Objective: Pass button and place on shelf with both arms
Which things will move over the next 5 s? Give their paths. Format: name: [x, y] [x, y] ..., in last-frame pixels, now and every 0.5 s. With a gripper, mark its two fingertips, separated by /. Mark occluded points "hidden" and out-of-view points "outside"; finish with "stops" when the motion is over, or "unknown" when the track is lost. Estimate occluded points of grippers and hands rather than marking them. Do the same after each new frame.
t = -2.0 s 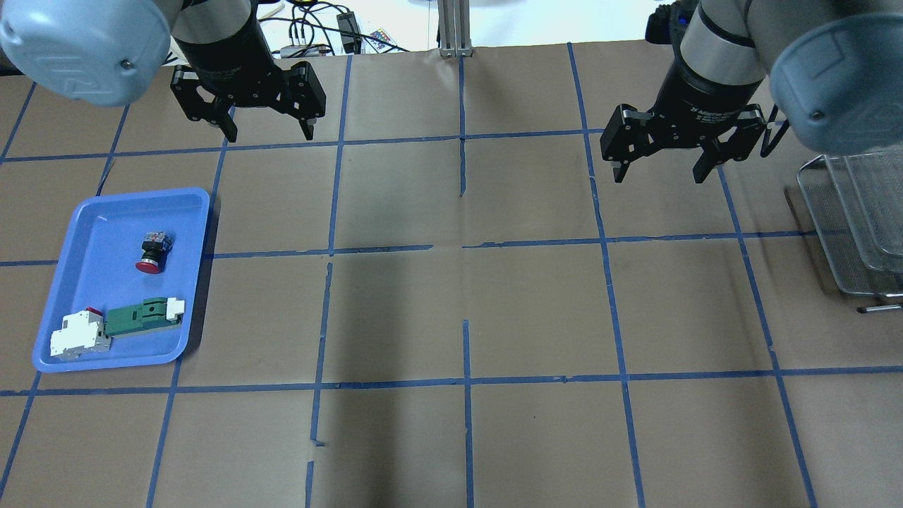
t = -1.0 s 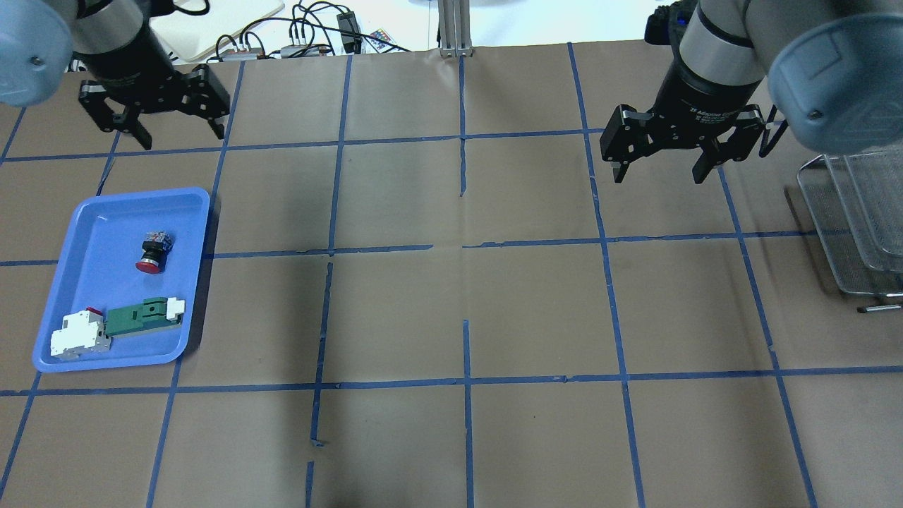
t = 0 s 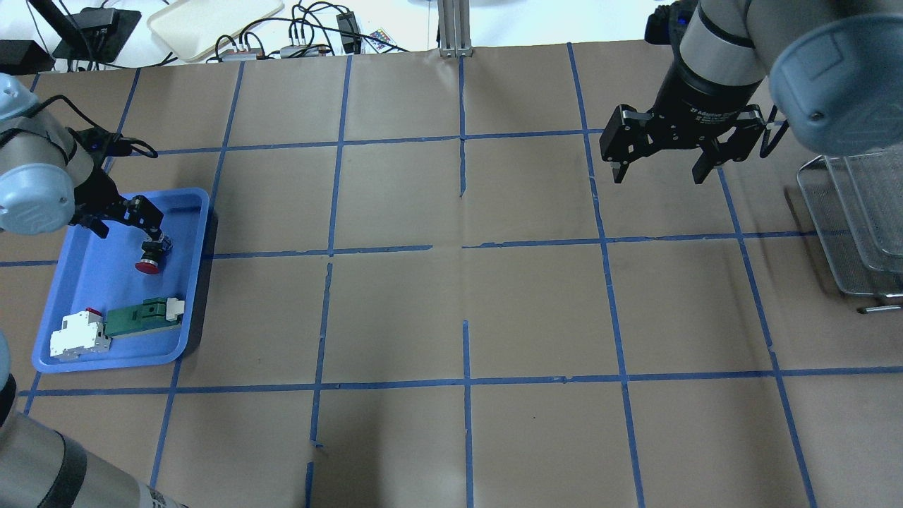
red and black push button: [152, 253] [148, 239] [145, 226] [165, 183] [272, 130] [369, 101] [454, 92] [498, 97] [534, 104] [569, 111] [572, 110]
robot's left gripper: [108, 233]/[157, 234] [132, 264]/[167, 267] [138, 258]/[153, 261] [156, 193]/[168, 202] [262, 128]/[269, 143] [362, 104]/[362, 122] [456, 92]/[454, 112] [525, 100]/[519, 122] [559, 110]/[552, 133] [565, 111]/[557, 134] [568, 109]/[560, 133]
robot's right gripper: [621, 178]/[695, 178] [620, 179]/[694, 179] [619, 176]/[692, 175] [613, 145]/[685, 146] [596, 142]/[662, 136] [659, 159]/[702, 130] [633, 158]/[646, 110] [604, 154]/[611, 96] [593, 160]/[587, 94] [595, 158]/[587, 90] [582, 149]/[577, 76]

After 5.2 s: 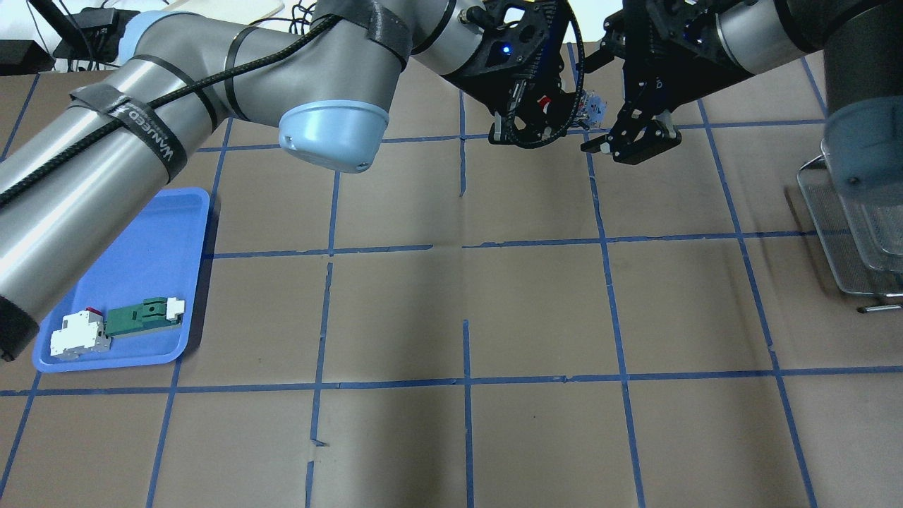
red and black push button: [573, 110] [570, 110] [574, 107] [574, 107] [573, 109] [573, 109] [591, 109] [712, 103] [824, 125] [902, 140] hidden
robot's left gripper: [570, 110]/[562, 134] [569, 113]/[562, 138] [573, 111]/[567, 136] [573, 110]/[567, 135] [572, 107]/[566, 133] [571, 103]/[566, 133] [558, 82]/[559, 144] [474, 77]/[488, 133] [367, 112]/[401, 151] [284, 136]/[335, 153] [236, 148]/[298, 151]
robot's right gripper: [584, 148]/[580, 75] [588, 148]/[586, 76] [584, 152]/[584, 80] [580, 141]/[582, 85] [580, 127]/[581, 93] [580, 127]/[581, 93] [593, 126]/[594, 92] [721, 117]/[726, 86] [890, 136]/[896, 109] outside outside

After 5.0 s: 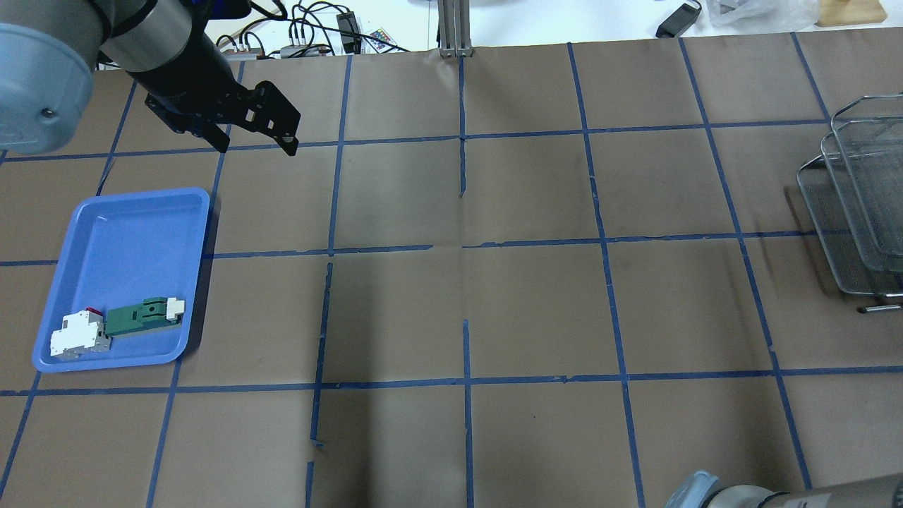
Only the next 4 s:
robot's left gripper: [232, 148]/[295, 151] [218, 146]/[283, 147] [199, 144]/[266, 147] stops
robot's right gripper: outside outside outside outside [784, 158]/[825, 104] [674, 149]/[732, 107] [629, 147]/[701, 127] [619, 161]/[694, 154] [637, 166]/[713, 163]

